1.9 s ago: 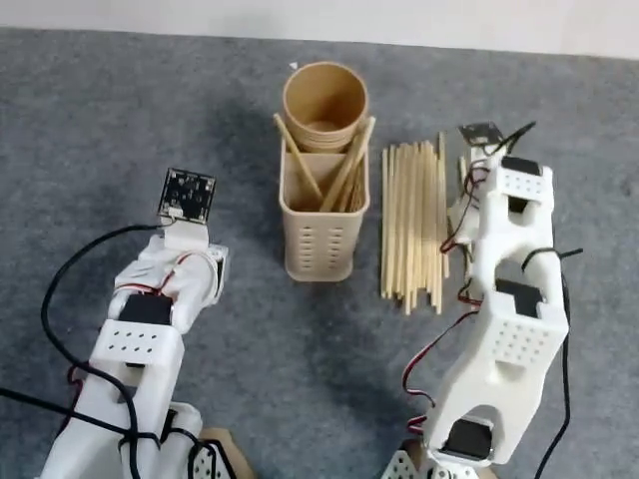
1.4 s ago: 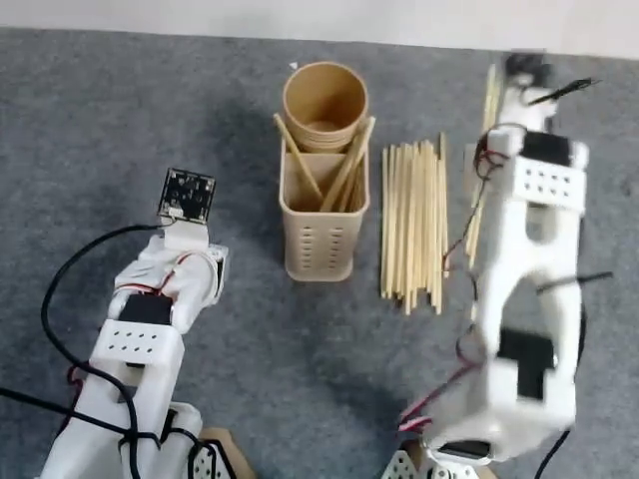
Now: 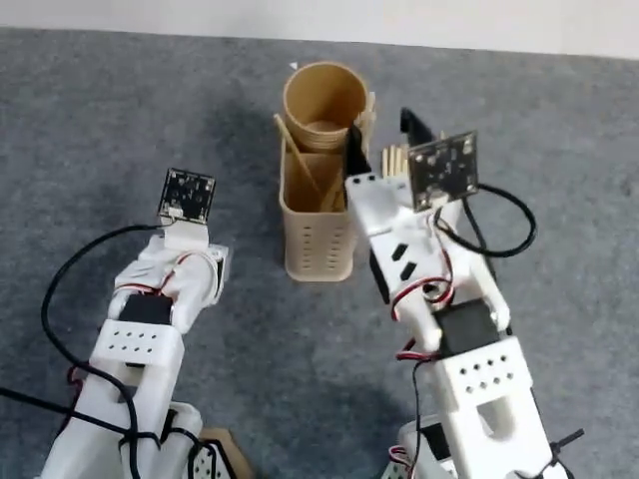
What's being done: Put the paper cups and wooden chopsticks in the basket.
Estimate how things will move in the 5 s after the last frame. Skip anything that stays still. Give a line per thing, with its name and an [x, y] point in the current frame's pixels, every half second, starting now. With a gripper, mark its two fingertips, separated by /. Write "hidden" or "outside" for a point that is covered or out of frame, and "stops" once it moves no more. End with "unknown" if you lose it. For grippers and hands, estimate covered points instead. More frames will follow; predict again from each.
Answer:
wooden chopstick: [443, 206] [443, 206] [444, 206] [446, 206] [448, 206] [450, 206] [456, 205] [462, 205] [469, 205] [467, 189] [451, 163]
wooden chopstick: hidden [438, 237] [441, 236] [445, 236] [451, 235] [457, 234] [463, 231] [469, 228] [475, 225] [475, 192] [462, 163]
right gripper: [353, 126]/[405, 110] [438, 175]/[480, 172] [461, 202]/[496, 203] [443, 215]/[474, 213] [439, 218]/[467, 216] [443, 215]/[471, 214] [450, 215]/[473, 214] [458, 215]/[475, 214] [466, 215]/[477, 214] [465, 190]/[475, 190] [449, 149]/[460, 150]

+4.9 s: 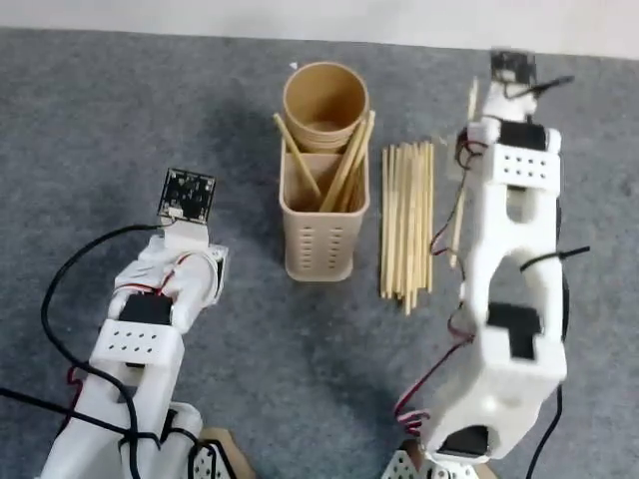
wooden chopstick: [463, 174] [402, 119] [352, 81] [352, 115] [352, 148] [351, 175] stops
wooden chopstick: [474, 160] [414, 179] [366, 194] stops
pair of wooden chopsticks: [427, 217] hidden hidden hidden hidden [427, 217] [427, 217] [427, 217] [433, 217] [445, 217] [435, 112]
right gripper: [462, 165]/[472, 166] [395, 86]/[410, 88] [349, 35]/[369, 37] [387, 90]/[411, 92] [426, 145]/[453, 147] [452, 195]/[482, 195] [434, 215]/[461, 214] [424, 214]/[451, 212] [426, 218]/[446, 216] [439, 219]/[452, 219] [427, 101]/[443, 102]

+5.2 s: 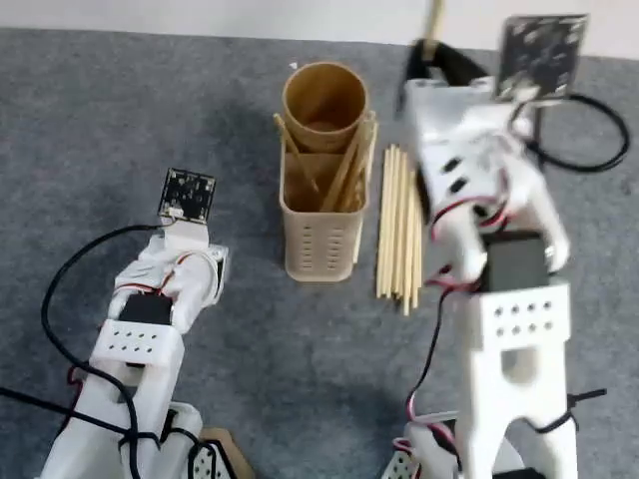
pair of wooden chopsticks: [429, 60] [393, 115] [357, 171] [350, 185] stops
pair of wooden chopsticks: [416, 224] [416, 224] [416, 224] [416, 224] [416, 224] [416, 224] [420, 225] [425, 225] [435, 198] [434, 91] [345, 100]
right gripper: [419, 42]/[438, 43] [389, 75]/[422, 68] [359, 107]/[406, 93] [464, 129]/[514, 130] [440, 209]/[473, 208] [423, 234]/[449, 231] [416, 237]/[441, 234] [420, 239]/[436, 238] [429, 212]/[441, 212] [421, 104]/[439, 104] [335, 106]/[354, 103]

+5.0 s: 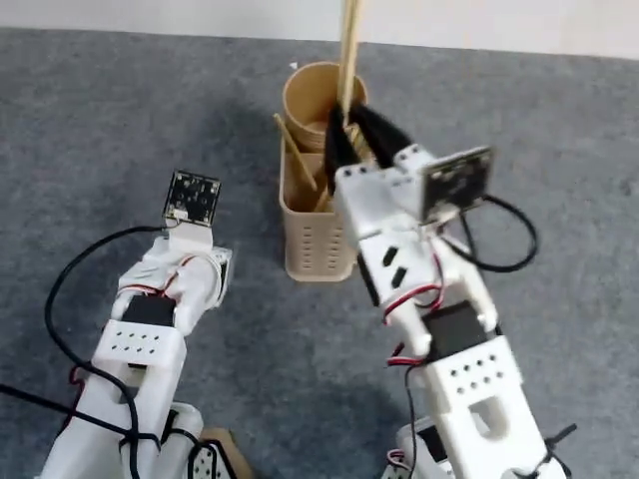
pair of wooden chopsticks: [345, 100] [298, 200] stops
wooden chopstick: hidden [413, 222] [413, 222] [413, 222] [413, 222] [413, 222] [413, 222] [413, 222] [415, 222] [411, 214] [384, 171]
right gripper: [335, 106]/[354, 103] [329, 136]/[380, 116] [370, 183]/[409, 171] [411, 230]/[438, 226] [416, 243]/[440, 240] [413, 247]/[437, 244] [409, 250]/[433, 247] [410, 246]/[434, 243] [410, 243]/[427, 241] [404, 230]/[415, 229] [376, 184]/[389, 183]

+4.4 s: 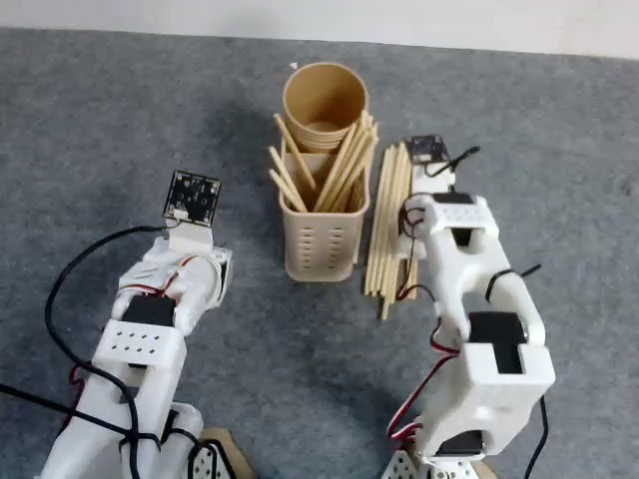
wooden chopstick: [416, 223] [389, 180] [362, 137] [335, 95] [319, 139] [297, 208] stops
pair of wooden chopsticks: [399, 234] [400, 234] [400, 235] [400, 236] [400, 236] [400, 236] [400, 236] [400, 236] [400, 236] [403, 237] [410, 241]
right gripper: [409, 239]/[420, 238] [381, 193]/[394, 192] [353, 146]/[368, 146] [326, 100]/[342, 100] [370, 118]/[401, 118] [456, 130]/[509, 133] [424, 241]/[453, 240] [406, 262]/[433, 259] [408, 263]/[436, 261] [396, 265]/[420, 262] [403, 270]/[415, 269]

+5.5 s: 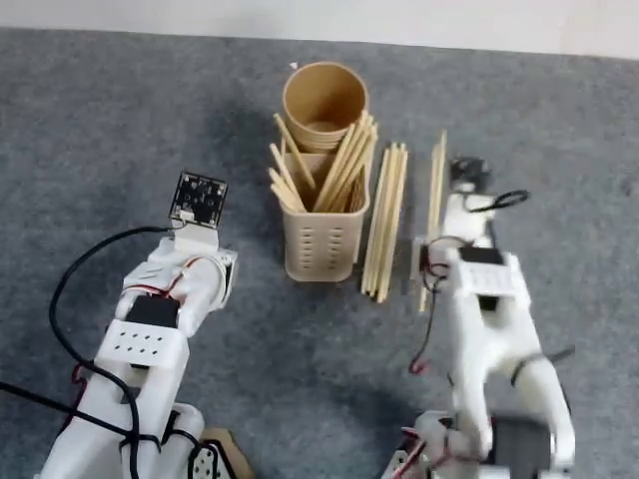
pair of wooden chopsticks: [433, 222] [414, 105] [330, 113] [317, 147] [306, 192] [303, 202] [303, 202] [303, 202] [303, 202] [309, 205] [316, 190]
left gripper: [203, 293]/[213, 295] [204, 295]/[214, 297] [204, 295]/[214, 297] [204, 295]/[214, 297] [204, 295]/[214, 297] [204, 295]/[214, 297] [227, 247]/[238, 249] [256, 186]/[268, 188] [263, 167]/[275, 169] [251, 175]/[263, 177] [257, 177]/[269, 180]
right gripper: [424, 264]/[437, 264] [401, 107]/[424, 106] [320, 126]/[341, 124] [315, 147]/[352, 134] [385, 142]/[433, 132] [413, 224]/[454, 219] [413, 257]/[451, 254] [410, 273]/[448, 270] [409, 279]/[446, 276] stops

